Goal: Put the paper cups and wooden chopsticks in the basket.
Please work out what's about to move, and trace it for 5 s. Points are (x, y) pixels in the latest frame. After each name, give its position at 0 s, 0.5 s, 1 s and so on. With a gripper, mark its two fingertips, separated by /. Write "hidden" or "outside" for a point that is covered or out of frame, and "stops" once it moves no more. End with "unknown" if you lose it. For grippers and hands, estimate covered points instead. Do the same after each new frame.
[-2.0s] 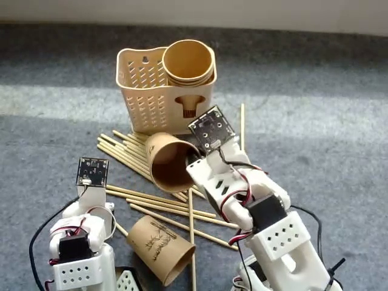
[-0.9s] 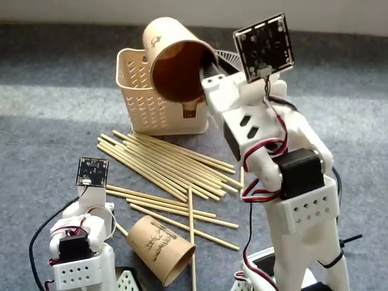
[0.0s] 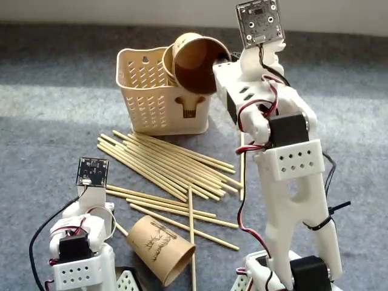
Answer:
brown paper cup: (199, 63) (187, 62) stops
right gripper: (219, 55)/(224, 53) (212, 52)/(218, 53) (210, 56)/(220, 53) (218, 85)/(223, 84) (222, 125)/(228, 124) (226, 133)/(232, 131) (230, 139)/(236, 138) (233, 153)/(238, 152) (235, 167)/(240, 166) (237, 182)/(241, 181) (237, 196)/(242, 195)

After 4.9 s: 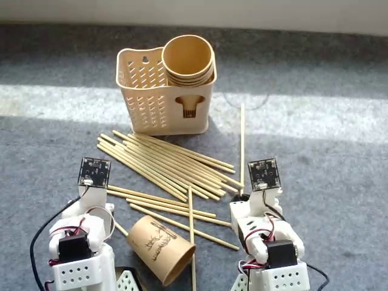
brown paper cup: (161, 249) (161, 249) (161, 249) (161, 249) (161, 249) (161, 249) (161, 249) (161, 249) (159, 247) (153, 239) (147, 232)
left gripper: (93, 210)/(96, 210) (86, 197)/(98, 207) (79, 184)/(100, 204) (93, 190)/(112, 214) (113, 201)/(128, 229) (133, 215)/(145, 243) (150, 231)/(158, 262) (156, 242)/(161, 278) (156, 244)/(161, 275) (154, 243)/(157, 255) (148, 235)/(150, 240)

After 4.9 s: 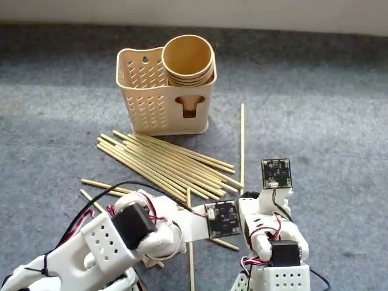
brown paper cup: (147, 232) (147, 232) (147, 232) (147, 232) (147, 232) (136, 220) (125, 207) (113, 195) (118, 173) (125, 145) (135, 109)
left gripper: (150, 238)/(152, 242) (136, 220)/(141, 230) (137, 225)/(147, 261) (135, 225)/(147, 262) (141, 229)/(152, 255) (133, 217)/(141, 236) (124, 205)/(130, 216) (116, 193)/(119, 196) (115, 165)/(118, 167) (114, 129)/(119, 131) (114, 87)/(119, 89)

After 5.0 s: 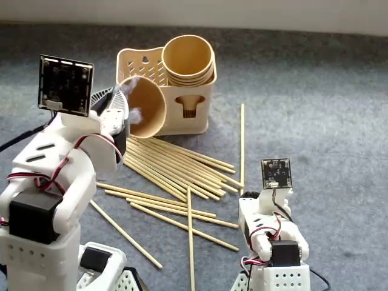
brown paper cup: (135, 109) (139, 74) (158, 50) (172, 51) (187, 52) (193, 52) (189, 51) (184, 49) (183, 50) (187, 58) (187, 58)
left gripper: (114, 87)/(119, 89) (110, 55)/(115, 57) (130, 34)/(136, 36) (145, 35)/(151, 37) (161, 36)/(166, 38) (163, 36)/(171, 37) (147, 32)/(161, 32) (135, 31)/(155, 30) (142, 37)/(162, 36) (138, 38)/(155, 38) (105, 75)/(110, 78)

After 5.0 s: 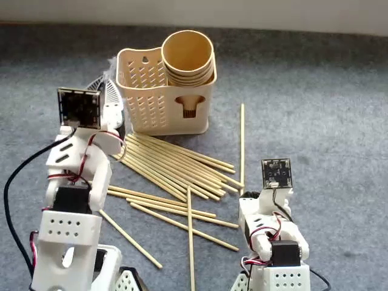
left gripper: (105, 75)/(110, 78) (87, 109)/(91, 110) (85, 146)/(89, 146) (90, 172)/(94, 172) (91, 179)/(95, 179) stops
right gripper: (244, 193)/(249, 192) (244, 193)/(249, 192) (245, 193)/(250, 192) (246, 198)/(251, 197) (249, 196)/(253, 194) (240, 191)/(245, 189) (218, 202)/(225, 199) (195, 214)/(207, 210) (185, 216)/(199, 212) (184, 215)/(198, 212) (187, 215)/(195, 212)

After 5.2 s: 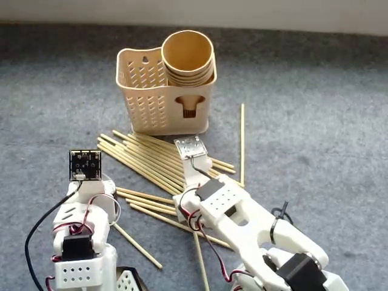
wooden chopstick: (196, 240) (190, 232) (189, 220) (180, 196) (172, 172) (166, 149) (166, 133) (163, 112) (158, 78) (167, 36) (166, 49)
right gripper: (189, 215)/(193, 213) (182, 204)/(188, 202) (179, 185)/(185, 183) (176, 165)/(183, 163) (173, 145)/(181, 142) (172, 125)/(182, 122) (174, 113)/(185, 110) (172, 94)/(182, 93) (166, 60)/(176, 59) (178, 7)/(187, 8) (173, 15)/(181, 16)

